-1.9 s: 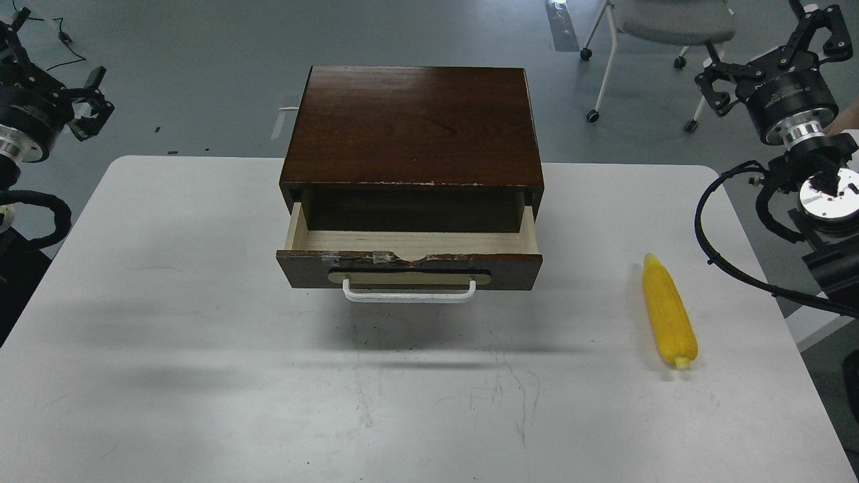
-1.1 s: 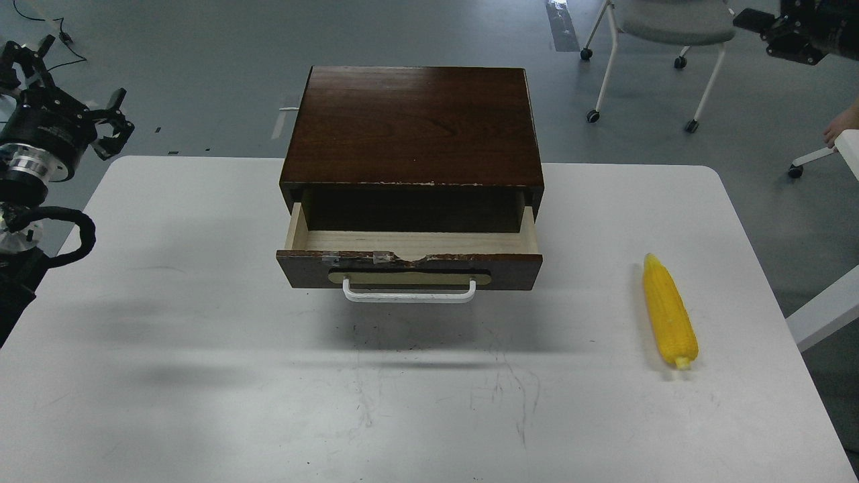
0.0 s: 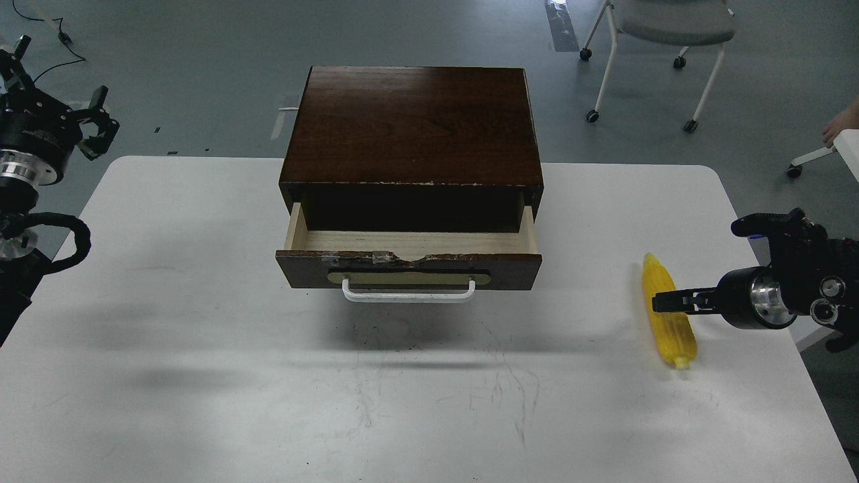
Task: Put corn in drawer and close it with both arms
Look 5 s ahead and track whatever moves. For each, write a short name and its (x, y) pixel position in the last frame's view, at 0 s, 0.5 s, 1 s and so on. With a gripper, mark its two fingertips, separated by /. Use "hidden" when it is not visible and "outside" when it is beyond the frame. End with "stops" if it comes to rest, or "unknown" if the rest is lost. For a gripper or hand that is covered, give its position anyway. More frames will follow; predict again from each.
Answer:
yellow corn cob: (668, 313) (667, 298) (664, 123) (504, 89) (389, 159) (417, 219) (411, 224) (411, 227) (415, 233) (420, 243) (420, 244)
robot's left gripper: (16, 38)/(90, 82) (17, 45)/(90, 88) (1, 36)/(76, 81) outside/(47, 76) outside/(36, 73) outside/(31, 67) outside/(14, 62) outside/(12, 43) outside outside (359, 167)/(359, 167)
robot's right gripper: (659, 300)/(693, 302) (652, 315)/(657, 315) (667, 109)/(670, 109) (486, 79)/(487, 77) (409, 178)/(410, 175) (425, 247)/(437, 203) (403, 238)/(420, 180) outside outside outside (811, 34)/(738, 74)

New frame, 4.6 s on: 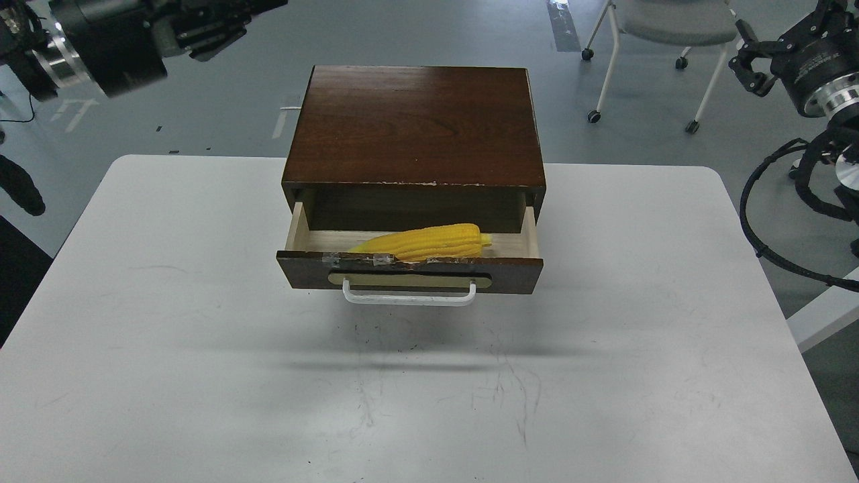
yellow corn cob: (420, 244) (420, 244) (420, 244) (420, 244) (420, 242) (417, 231) (415, 220) (420, 213) (420, 211) hidden hidden
wooden drawer with white handle: (409, 252) (409, 252) (409, 252) (409, 252) (409, 250) (407, 241) (405, 232) (411, 224) (411, 221) stops
robot's left gripper: outside (367, 193)/(367, 193) (368, 291)/(368, 291) (374, 317)/(374, 317) (371, 307)/(371, 307) (354, 290)/(354, 290) (344, 267)/(344, 267) (341, 258)/(341, 258) (346, 251)/(346, 251) (375, 265)/(375, 265) (383, 256)/(383, 256)
robot's right gripper: outside/(751, 20) (814, 33)/(741, 73) (848, 8)/(769, 51) outside/(782, 50) outside/(780, 51) (858, 5)/(778, 49) (855, 5)/(775, 49) outside/(781, 48) stops

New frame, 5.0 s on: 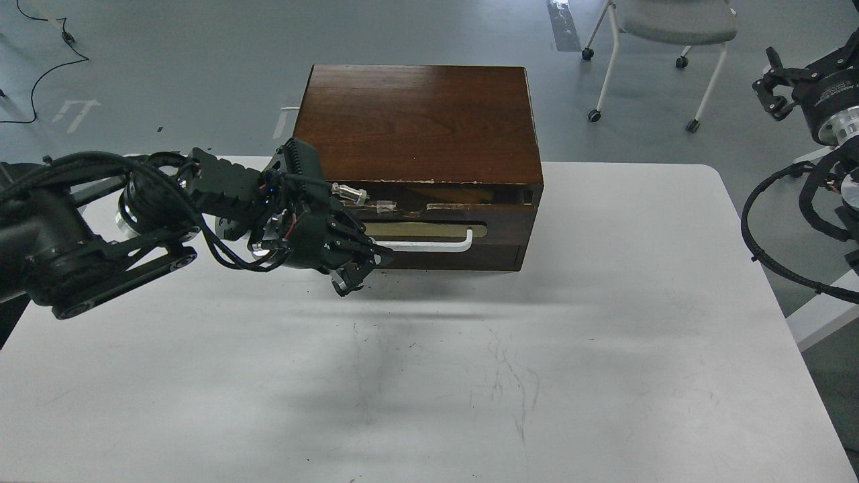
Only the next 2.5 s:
robot's left gripper: (383, 255)/(383, 255) (375, 239)/(375, 239) (369, 230)/(369, 230) (420, 105)/(390, 101) outside/(182, 0) outside/(70, 76)
robot's right gripper: outside/(781, 46) outside/(782, 46) outside/(782, 46) outside/(781, 33) outside/(788, 39) (802, 65)/(727, 92)

